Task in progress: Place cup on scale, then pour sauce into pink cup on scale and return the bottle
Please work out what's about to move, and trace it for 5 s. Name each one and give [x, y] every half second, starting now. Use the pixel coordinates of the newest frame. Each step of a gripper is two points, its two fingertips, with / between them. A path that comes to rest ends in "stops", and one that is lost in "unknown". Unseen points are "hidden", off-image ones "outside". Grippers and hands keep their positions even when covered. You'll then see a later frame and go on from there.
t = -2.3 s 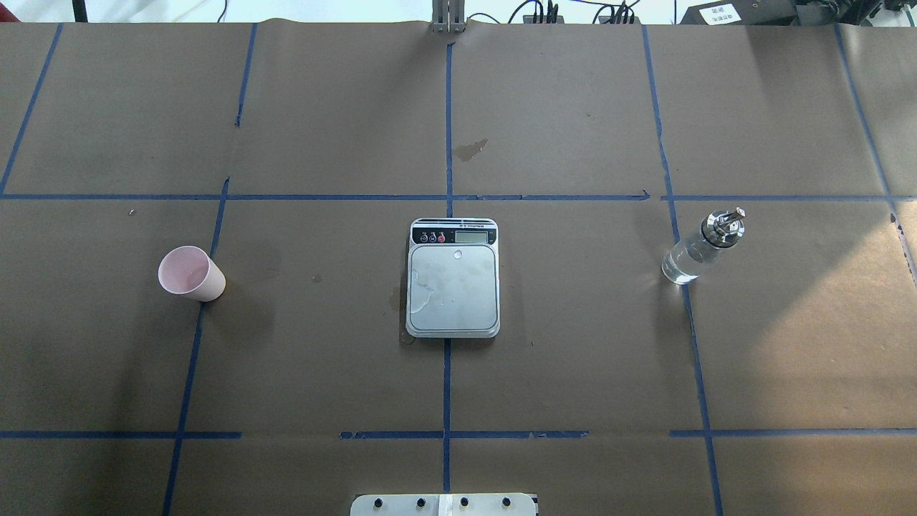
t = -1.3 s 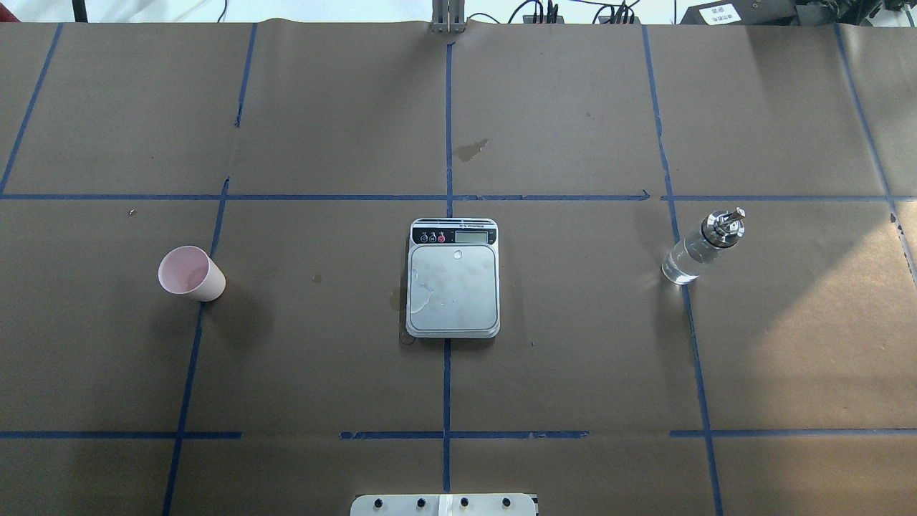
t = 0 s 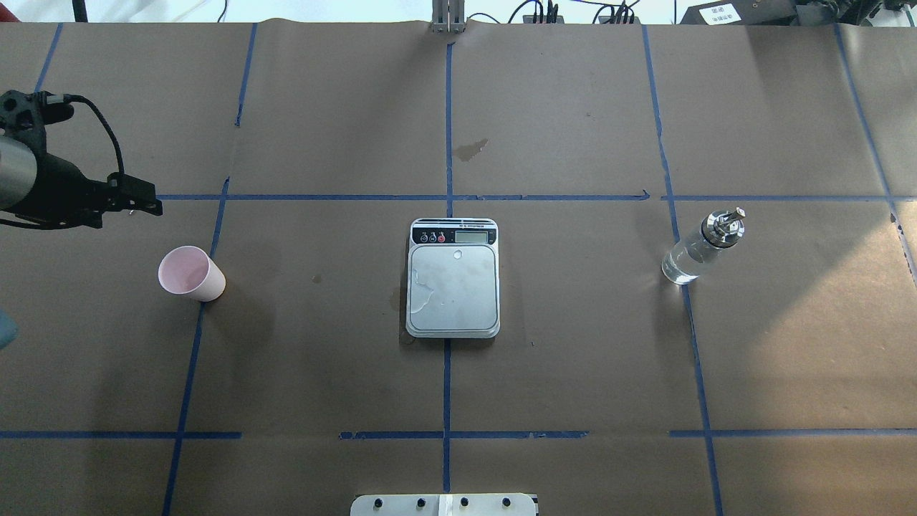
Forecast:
pink cup: [191, 274] [190, 275] [190, 276] [189, 277] [212, 242] [252, 188] [333, 214] [420, 250] [452, 269] stops
robot's left gripper: [110, 231]/[166, 220] [125, 265]/[180, 256] [137, 281]/[188, 274] [165, 281]/[171, 280] [146, 243]/[148, 243] [211, 190]/[213, 189] [370, 239]/[372, 238] [424, 263]/[425, 262] [430, 276]/[432, 275] [414, 282]/[450, 263] [375, 233]/[438, 207]

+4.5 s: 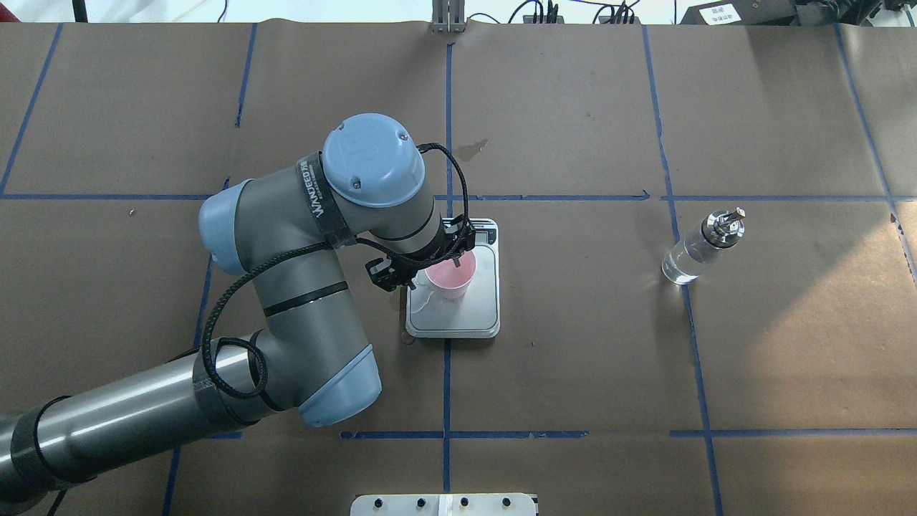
clear bottle with metal spout: [701, 248] [701, 248] [701, 248] [701, 248] [701, 248] [701, 248] [701, 248] [701, 248] [701, 248] [698, 244] [691, 204]
robot's left gripper: [413, 280]/[452, 261] [369, 224]/[432, 198] [271, 155]/[338, 135] [164, 104]/[235, 101] [89, 93]/[162, 101] [47, 92]/[119, 107] [42, 91]/[115, 106] [45, 91]/[117, 106] [49, 90]/[121, 105] [51, 90]/[122, 105] [23, 96]/[94, 116]
robot's right gripper: outside outside [865, 198]/outside [784, 251]/[851, 256] [718, 273]/[782, 275] [688, 257]/[746, 257] [671, 253]/[728, 253] [671, 250]/[728, 250] [662, 250]/[717, 250] [668, 243]/[707, 240] [668, 212]/[708, 202]

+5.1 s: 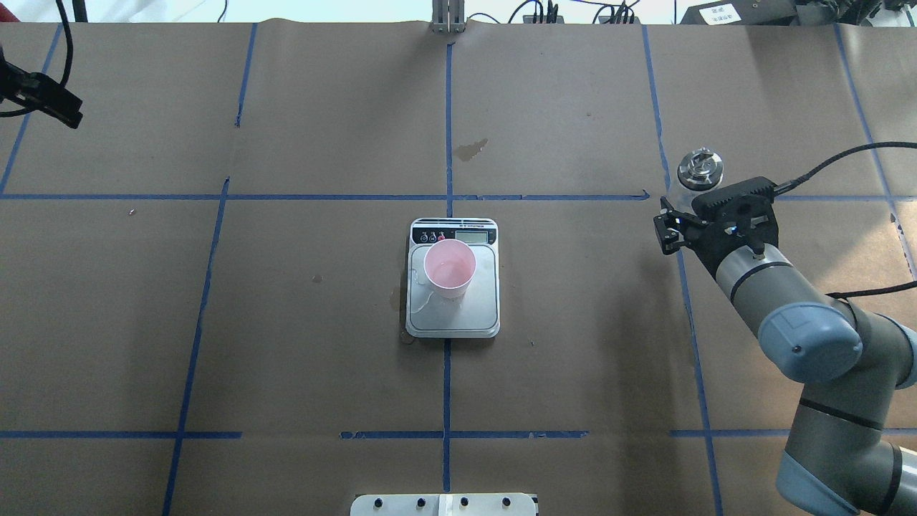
clear bottle with metal spout: [689, 193] [627, 158] [595, 163] [568, 188] [566, 193] [566, 185] [561, 181] [555, 181] [552, 198] [548, 206] [565, 208]
robot's left gripper: [2, 95]/[72, 119] outside outside outside outside outside outside outside outside outside outside
robot's right gripper: [662, 200]/[703, 188] [614, 161]/[656, 138] [579, 176]/[611, 144] [567, 193]/[586, 161] [577, 189]/[582, 161] [584, 176]/[577, 151] [576, 164]/[562, 138] [572, 176]/[567, 150] [561, 192]/[571, 167] [549, 202]/[570, 178] [545, 204]/[586, 185]

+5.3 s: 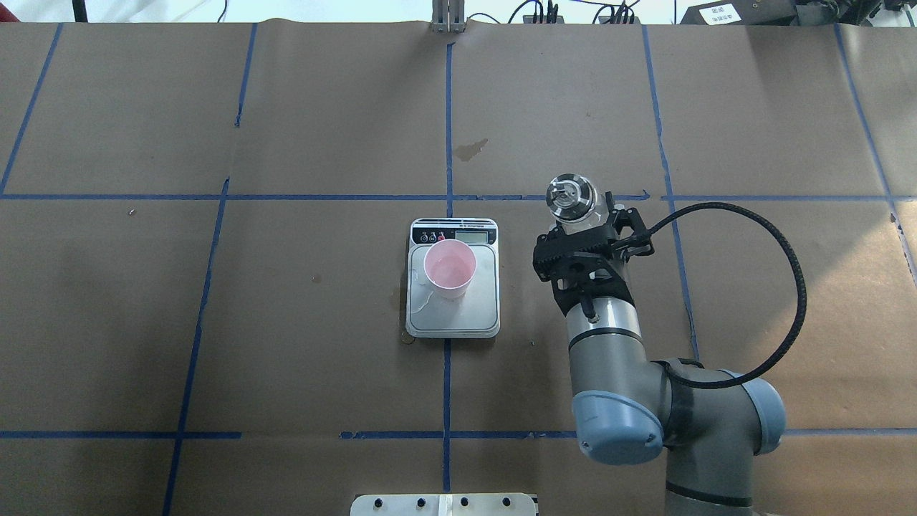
clear bottle with metal spout: [580, 208] [658, 190] [685, 203] [699, 218] [699, 225] [697, 232] stops
robot's right gripper: [562, 205]/[606, 191] [626, 188]/[670, 191] [650, 208]/[691, 217] [668, 219]/[707, 230] [670, 227]/[708, 239] [667, 228]/[707, 241] [658, 241]/[713, 258] [682, 298]/[749, 308] [737, 286]/[818, 282] [833, 221]/[908, 204] outside

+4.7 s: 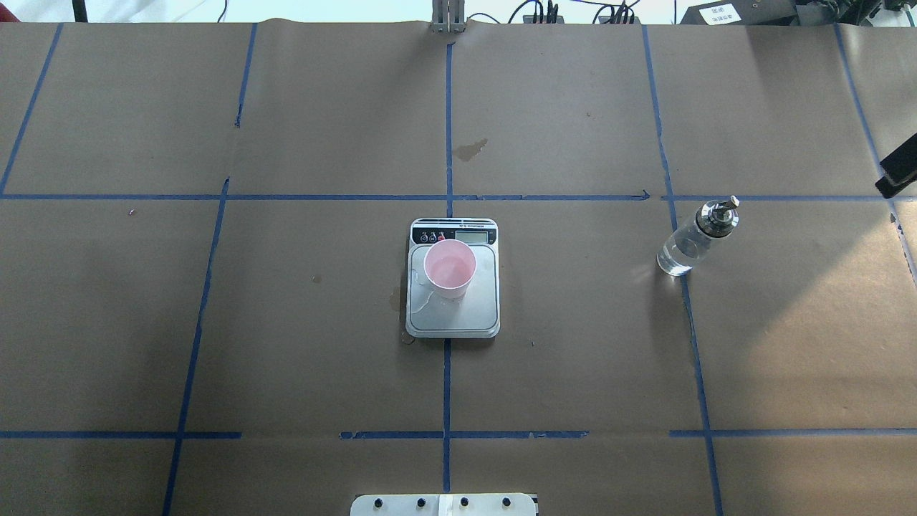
robot's right gripper: [883, 194]/outside outside outside outside outside outside outside outside outside stops

